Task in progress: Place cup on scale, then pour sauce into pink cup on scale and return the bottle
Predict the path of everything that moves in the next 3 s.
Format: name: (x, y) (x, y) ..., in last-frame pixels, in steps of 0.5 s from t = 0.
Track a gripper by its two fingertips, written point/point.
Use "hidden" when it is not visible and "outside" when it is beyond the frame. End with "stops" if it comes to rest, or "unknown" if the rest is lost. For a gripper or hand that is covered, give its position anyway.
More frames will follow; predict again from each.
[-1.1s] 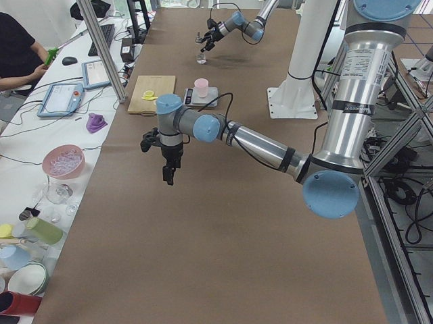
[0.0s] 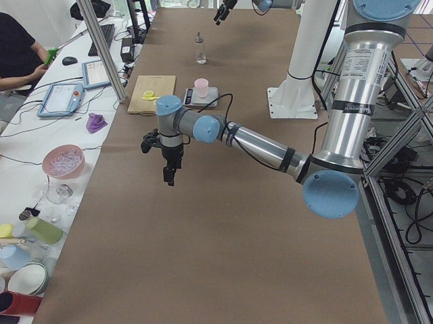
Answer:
robot's left gripper: (171, 185)/(179, 169) (171, 184)/(178, 169) (171, 183)/(178, 168) (171, 186)/(178, 170) (172, 195)/(177, 175) (180, 226)/(185, 201) (194, 244)/(197, 218)
robot's right gripper: (217, 26)/(215, 22) (205, 6)/(203, 2) (198, 2)/outside (205, 6)/(202, 1) (207, 5)/outside (210, 4)/outside (213, 4)/outside

